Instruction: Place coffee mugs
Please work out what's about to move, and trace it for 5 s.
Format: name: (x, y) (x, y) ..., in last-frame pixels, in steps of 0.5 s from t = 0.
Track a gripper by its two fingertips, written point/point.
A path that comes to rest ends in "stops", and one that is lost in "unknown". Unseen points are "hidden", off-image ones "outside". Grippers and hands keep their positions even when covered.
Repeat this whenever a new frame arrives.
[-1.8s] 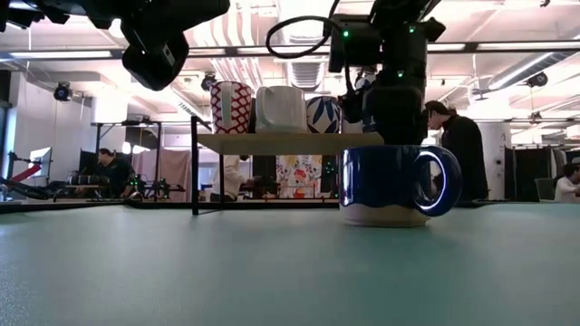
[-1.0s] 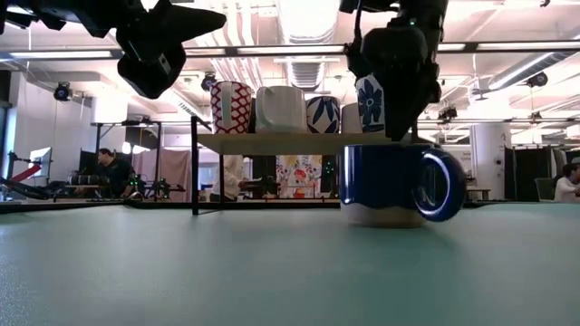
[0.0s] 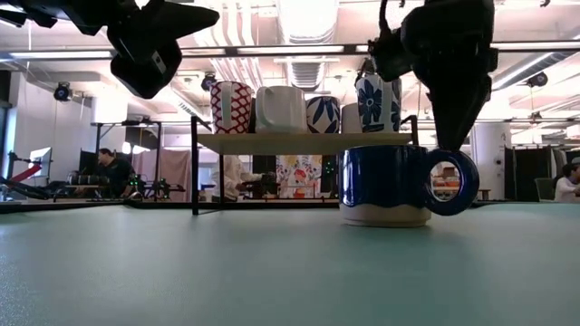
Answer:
navy blue mug with cream base: (395, 185) (394, 185) (385, 182) (360, 146) (357, 112) (356, 89) (349, 79) (346, 79) (345, 89) (344, 100) (342, 103)
robot's left gripper: (213, 14)/outside (210, 15)/outside (210, 15)/outside (209, 14)/outside (203, 13)/outside (203, 1)/outside (192, 15)/outside (182, 26)/(173, 6) (177, 34)/(168, 16) (176, 38)/(166, 20) (175, 43)/(165, 27)
robot's right gripper: (438, 176)/(443, 179) (431, 202)/(436, 202) (433, 199)/(434, 199) (399, 140)/(401, 142) (384, 99)/(386, 100) (377, 71)/(380, 73) (369, 61)/(372, 62) (364, 72)/(367, 72) (361, 82)/(365, 83) (361, 91)/(365, 92) (359, 97)/(363, 98)

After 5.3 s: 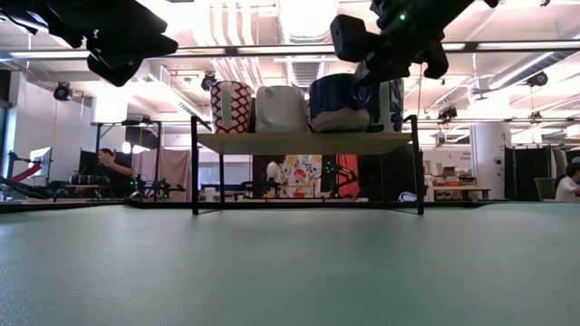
navy blue mug with cream base: (341, 104) (340, 105) (336, 107) (331, 110) stops
robot's left gripper: (175, 45)/(166, 29) (175, 49)/(167, 35) (174, 52)/(167, 38) (171, 58)/(164, 44) (171, 58)/(164, 44) (169, 59)/(162, 45) (169, 58)/(163, 44) (169, 58)/(163, 43) (170, 54)/(164, 39) (177, 50)/(173, 35) (177, 50)/(174, 36)
robot's right gripper: (357, 98)/(360, 98) (355, 100)/(358, 100) (349, 101)/(353, 101) (344, 110)/(348, 111) (343, 111)/(347, 111) (341, 111)/(345, 111) (330, 107)/(343, 110) (326, 106)/(344, 111) (325, 98)/(339, 107) (342, 106)/(357, 114) (327, 113)/(342, 120)

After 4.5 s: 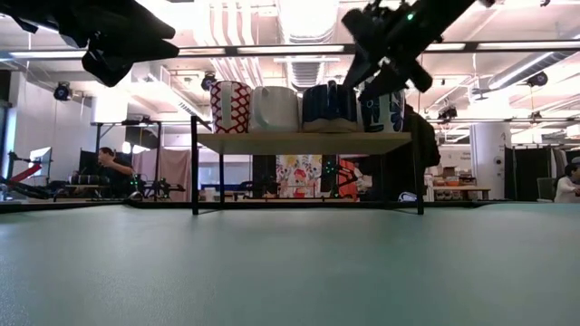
robot's left gripper: (177, 50)/(173, 35) (177, 50)/(174, 36) (177, 50)/(174, 36) (175, 45)/(172, 29) (156, 35)/(151, 20) (157, 33)/(155, 22) (157, 35)/(156, 25) (157, 35)/(156, 25) (158, 38)/(157, 28) (158, 40)/(157, 30) (157, 48)/(160, 38)
robot's right gripper: (342, 106)/(357, 114) (327, 113)/(342, 120) (327, 113)/(342, 120) (332, 114)/(345, 123) (366, 102)/(369, 114) (392, 107)/(393, 120) (415, 119)/(414, 133) (427, 137)/(425, 151) (422, 143)/(424, 154) stops

